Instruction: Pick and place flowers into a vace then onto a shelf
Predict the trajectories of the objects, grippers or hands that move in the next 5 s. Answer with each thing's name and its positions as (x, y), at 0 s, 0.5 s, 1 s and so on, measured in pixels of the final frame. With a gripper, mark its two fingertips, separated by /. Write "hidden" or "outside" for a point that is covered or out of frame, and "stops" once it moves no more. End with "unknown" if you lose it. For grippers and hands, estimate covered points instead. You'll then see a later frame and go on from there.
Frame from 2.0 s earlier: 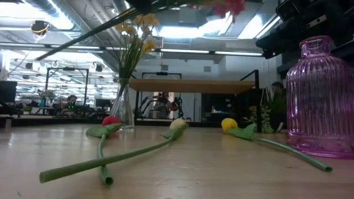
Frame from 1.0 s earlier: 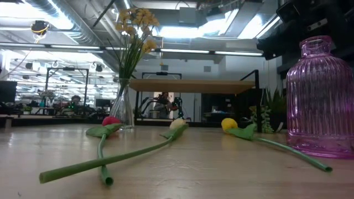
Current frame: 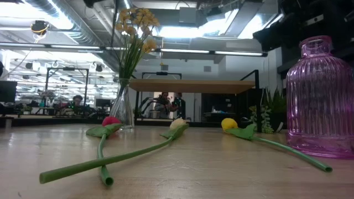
pink flower bunch: (116, 12) (121, 12) (121, 13) (124, 15) (126, 15) (128, 18) (132, 24) (136, 32) (135, 34) (133, 33) (132, 35)
robot's left gripper: outside (124, 7)/(124, 6) (124, 16)/(124, 15) (126, 24)/(126, 23) (127, 14)/(127, 13) (128, 27)/(128, 26) (132, 37)/(132, 37) (135, 49)/(135, 49) (133, 55)/(133, 55) (131, 46)/(132, 44) (123, 49)/(124, 45)

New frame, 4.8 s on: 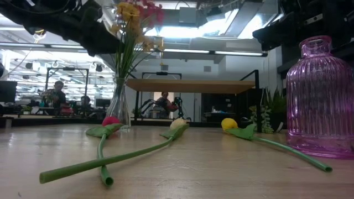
pink flower bunch: (133, 34) (131, 36) (129, 36) (129, 36) (129, 36) (129, 36) (129, 36) (125, 36) stops
robot's left gripper: (125, 50)/(126, 47) (121, 53)/(121, 50) (120, 50)/(120, 50) (116, 37)/(116, 36) (115, 41)/(115, 40) (112, 51)/(112, 50) (116, 34)/(116, 33) (112, 43)/(113, 42) (112, 45)/(113, 43) (111, 47)/(113, 43) (117, 53)/(120, 50)

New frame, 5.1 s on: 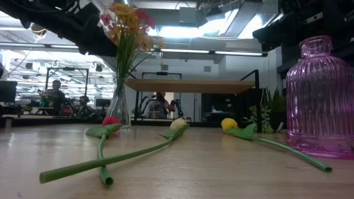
pink flower bunch: (125, 39) (121, 40) (116, 42) (114, 42) (115, 42) (115, 44) (115, 44) (115, 44) (115, 44) (116, 44) (118, 42)
yellow flower bunch: (128, 51) (126, 54) (124, 56) (123, 56) (126, 57) (128, 58) stops
robot's left gripper: (117, 54)/(121, 52) (122, 58)/(124, 55) (119, 64)/(119, 64) (120, 56)/(120, 56) (121, 41)/(122, 40) (120, 33)/(120, 30) (111, 41)/(110, 37) (108, 47)/(107, 43) (107, 51)/(108, 49) (114, 55)/(117, 52) (118, 63)/(122, 61)

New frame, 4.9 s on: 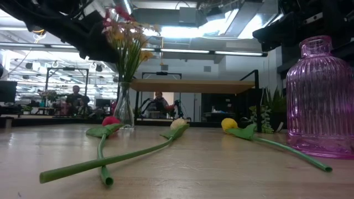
robot's left gripper: (117, 61)/(121, 59) (120, 64)/(122, 63) (120, 65)/(120, 65) (120, 66)/(120, 66) (121, 64)/(122, 62) (114, 60)/(115, 58) (103, 53)/(102, 49) (91, 32)/(90, 32) (110, 34)/(110, 34) (125, 11)/(125, 11) (130, 6)/(130, 6)
robot's right gripper: (254, 33)/(253, 34) (254, 33)/(253, 34) (254, 33)/(253, 34) (254, 33)/(253, 34) (254, 33)/(253, 34) (254, 33)/(253, 34) (254, 33)/(253, 34) (259, 34)/(259, 34) (280, 23)/(280, 23) (327, 31)/(327, 31) outside

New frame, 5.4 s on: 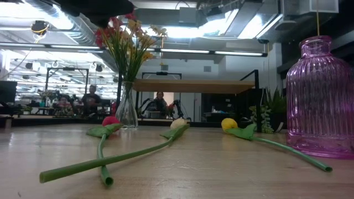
white flower bunch: hidden hidden hidden hidden hidden (326, 104) (322, 54) (320, 19) hidden hidden (260, 15)
robot's left gripper: (134, 10)/(134, 9) (142, 19)/(142, 19) (143, 19)/(143, 19) (143, 19)/(143, 19) (143, 19)/(143, 19) (143, 19)/(143, 19) (143, 19)/(143, 19) (143, 19)/(143, 18) (149, 10)/(148, 7) (153, 13)/(152, 10) (155, 7)/(154, 1)
robot's right gripper: outside outside outside outside outside outside outside (313, 5)/(313, 5) (303, 6)/(303, 6) outside outside

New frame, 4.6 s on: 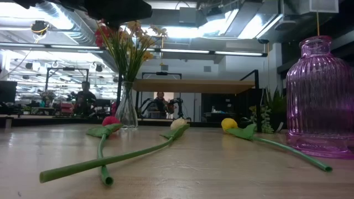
robot's left gripper: (152, 13)/(151, 10) (160, 1)/outside outside outside outside outside outside outside outside outside outside

